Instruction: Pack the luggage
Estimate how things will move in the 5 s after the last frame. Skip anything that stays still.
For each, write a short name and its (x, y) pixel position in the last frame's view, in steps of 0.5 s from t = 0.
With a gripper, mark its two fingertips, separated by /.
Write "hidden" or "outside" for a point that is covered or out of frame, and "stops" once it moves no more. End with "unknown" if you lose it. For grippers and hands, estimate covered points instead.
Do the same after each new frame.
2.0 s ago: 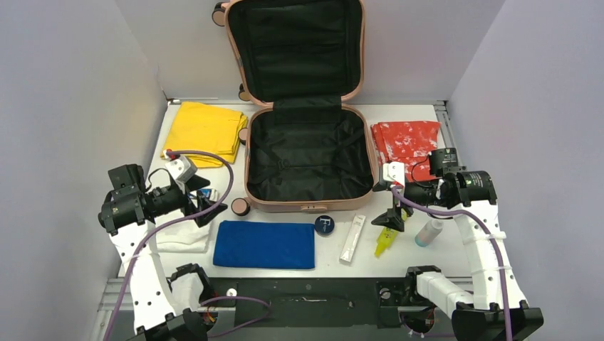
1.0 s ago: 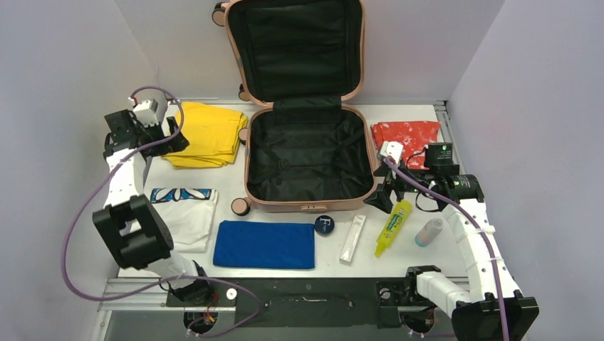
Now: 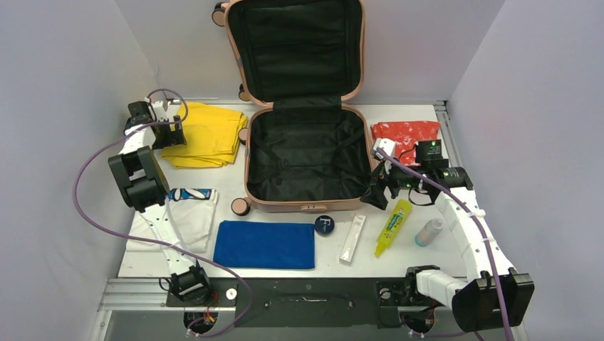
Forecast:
robot's left gripper: (164, 147)/(185, 143) (169, 146)/(186, 143) (175, 144)/(177, 143) (180, 147)/(181, 147) (185, 135)/(186, 135) (188, 134)/(190, 134) (190, 138)/(191, 138) (189, 143)/(190, 142) stops
robot's right gripper: (361, 197)/(371, 175) (361, 196)/(370, 176) (360, 194)/(369, 172) (341, 181)/(350, 157) (270, 176)/(272, 150) (240, 176)/(240, 150) (223, 172)/(223, 148) (202, 177)/(204, 154) (194, 172)/(200, 150) stops

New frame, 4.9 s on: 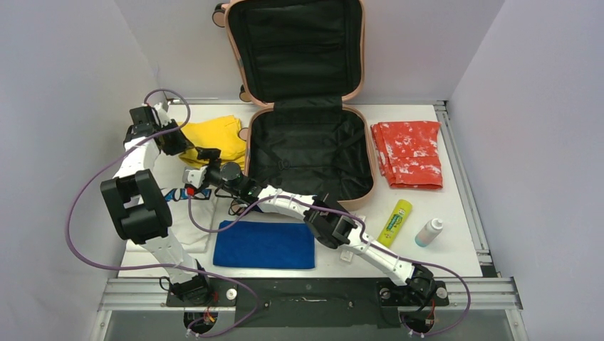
yellow folded cloth: (212, 141) (213, 142) (211, 144) (208, 145) (208, 145) (208, 145) (209, 145) (206, 141) (191, 118) (236, 114) (262, 127)
robot's left gripper: (191, 147)/(192, 146) (191, 146)/(194, 144) (175, 153)/(193, 143) (162, 176)/(180, 164) (176, 168)/(189, 155) (182, 164)/(190, 150) (191, 159)/(191, 157) (188, 149)/(188, 147) (179, 107)/(181, 106) (239, 93)/(242, 92) (285, 112)/(288, 112)
robot's right gripper: (192, 170)/(197, 150) (194, 160)/(194, 159) (192, 166)/(197, 148) (198, 173)/(202, 150) (203, 175)/(206, 152) (204, 175)/(206, 151) (206, 174)/(208, 151) (209, 163)/(208, 142) (218, 152)/(219, 127) (298, 123)/(312, 101) (359, 120)/(380, 109)

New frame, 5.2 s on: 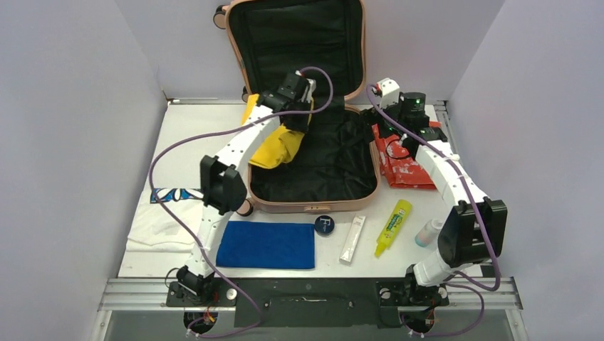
yellow folded cloth: (275, 134) (298, 153) (303, 155) stops
robot's left gripper: (303, 131)/(305, 132) (323, 144)/(336, 144) (319, 121)/(341, 118) (285, 132)/(291, 132) (283, 143)/(285, 143) (279, 145)/(280, 145) (275, 146)/(282, 146) (277, 148)/(281, 149) (277, 145)/(288, 145) (267, 130)/(289, 130) (262, 128)/(285, 128)
robot's right gripper: (362, 128)/(384, 118) (364, 129)/(386, 118) (363, 129)/(385, 119) (330, 144)/(345, 135) (328, 137)/(344, 133) (331, 136)/(338, 134) (329, 132)/(344, 127) (318, 153)/(319, 153) (332, 126)/(350, 113) (395, 160)/(413, 140) (410, 188)/(424, 169)

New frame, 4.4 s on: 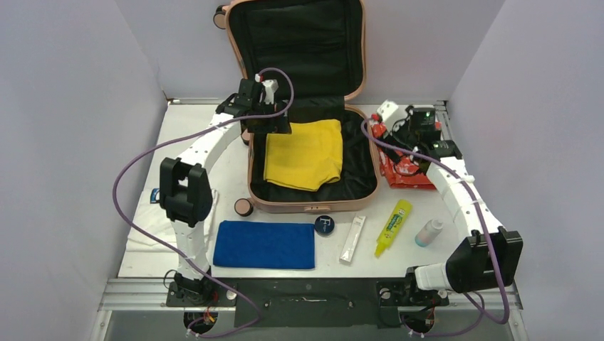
red and white patterned cloth: (409, 154) (411, 145) (414, 137) (416, 134) (418, 134) (418, 134) (419, 134) (419, 137) (420, 146) (423, 151) (425, 153)
robot's left gripper: (268, 131)/(290, 132) (263, 128)/(285, 129) (260, 128)/(283, 127) (260, 128)/(282, 127) (260, 129)/(282, 128) (257, 130)/(279, 128) (257, 131)/(278, 128) (269, 129)/(289, 127) (341, 121)/(354, 133) (376, 136)/(378, 159) (404, 146)/(397, 172)
robot's right gripper: (393, 148)/(413, 129) (410, 188)/(424, 168) (414, 175)/(431, 160) (423, 157)/(445, 143) (398, 157)/(415, 142) (399, 157)/(417, 142) (406, 150)/(407, 149) (416, 148)/(418, 147) (418, 153)/(421, 152) (422, 161)/(424, 159) (426, 160)/(428, 159)

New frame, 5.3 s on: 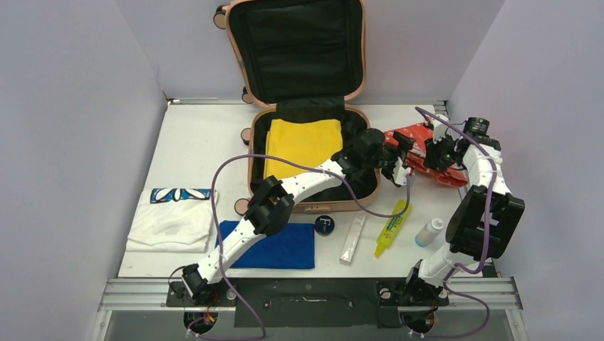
red and white patterned cloth: (427, 154) (428, 160) (429, 166) (433, 170) (434, 172) (434, 173) (433, 172) (431, 170) stops
robot's left gripper: (413, 142)/(406, 166) (419, 152)/(411, 175) (421, 158)/(414, 180) (422, 156)/(417, 179) (425, 164)/(419, 181) (425, 175)/(424, 177) (423, 174)/(422, 177) (420, 172)/(419, 175) stops
robot's right gripper: (427, 163)/(429, 162) (435, 165)/(437, 164) (432, 174)/(434, 172) (435, 182)/(437, 180) (436, 186)/(438, 184) (438, 188)/(439, 185) (431, 195)/(442, 172) (431, 196)/(443, 174) (427, 191)/(440, 169) (423, 193)/(433, 170) (428, 179)/(431, 175)

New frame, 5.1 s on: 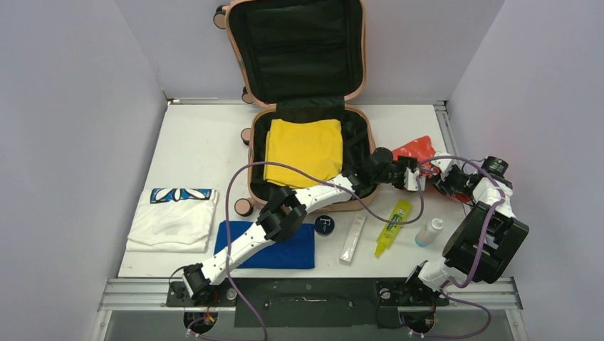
red and white patterned cloth: (430, 168) (445, 142) (402, 95) (358, 98) (332, 115) (330, 119) (331, 122) (332, 122) (325, 122) (313, 132) (306, 140)
robot's left gripper: (419, 164)/(419, 179) (408, 116)/(414, 144) (291, 93)/(306, 113) (276, 115)/(282, 129) (287, 105)/(287, 117) (295, 108)/(292, 122) (298, 109)/(295, 122) (303, 118)/(300, 126) (294, 124)/(293, 124) (282, 132)/(283, 132) (274, 139)/(276, 138)
robot's right gripper: (429, 178)/(432, 174) (448, 137)/(453, 134) (407, 88)/(412, 85) (363, 87)/(365, 85) (339, 107)/(340, 105) (337, 107)/(338, 105) (337, 110)/(338, 108) (345, 105)/(346, 104) (344, 98)/(346, 97) (328, 119)/(331, 117) (320, 124)/(323, 122)

